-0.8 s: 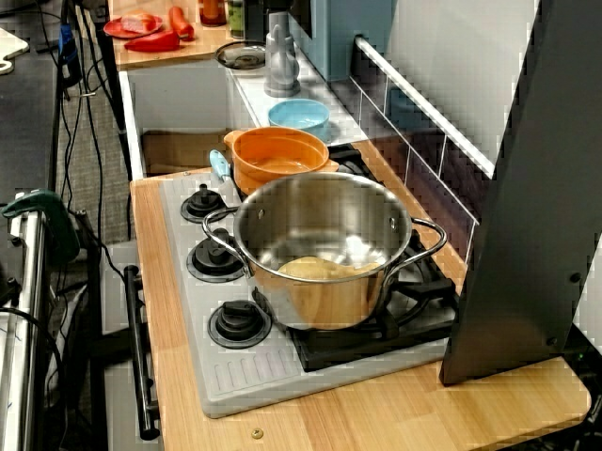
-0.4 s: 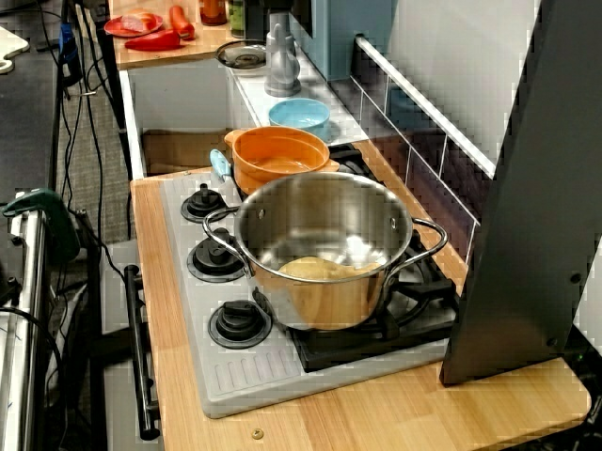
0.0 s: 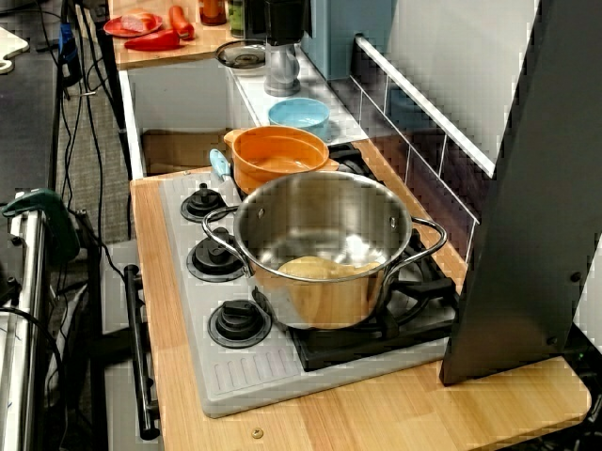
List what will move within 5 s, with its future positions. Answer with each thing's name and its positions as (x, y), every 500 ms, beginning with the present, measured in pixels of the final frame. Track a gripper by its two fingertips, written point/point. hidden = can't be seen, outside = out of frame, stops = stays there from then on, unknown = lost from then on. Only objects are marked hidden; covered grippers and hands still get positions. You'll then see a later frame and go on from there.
black robot gripper: (284, 44)/(267, 21) (284, 83)/(262, 57) (289, 107)/(265, 77) (294, 127)/(271, 94) (308, 158)/(283, 124) (323, 190)/(298, 154) (340, 217)/(314, 179) (328, 246)/(306, 206) (309, 266)/(290, 226) (309, 271)/(290, 233) (310, 271)/(292, 233)

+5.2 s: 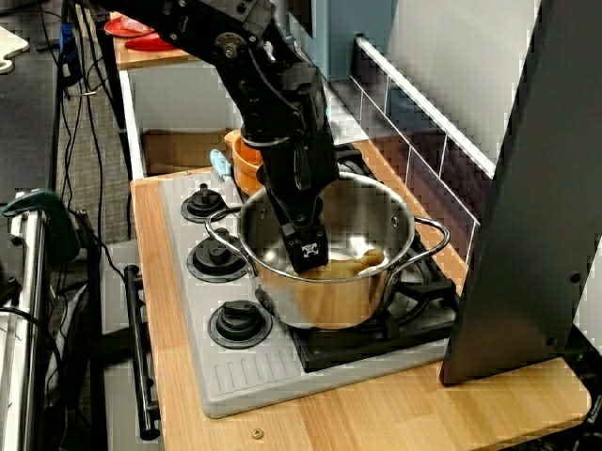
stainless steel pot: (326, 249) (318, 237) (311, 233) (309, 230) stops
toy chicken drumstick: (335, 268) (356, 243) (351, 237) (347, 232) stops
black robot gripper: (311, 271)/(293, 233) (301, 270)/(285, 243) (292, 265)/(280, 241) (287, 237)/(280, 217) (295, 188)/(286, 172) (300, 170)/(287, 153) (307, 185)/(285, 154) (304, 192)/(289, 161) (307, 198)/(312, 167) (305, 199)/(327, 169) (284, 214)/(315, 184)

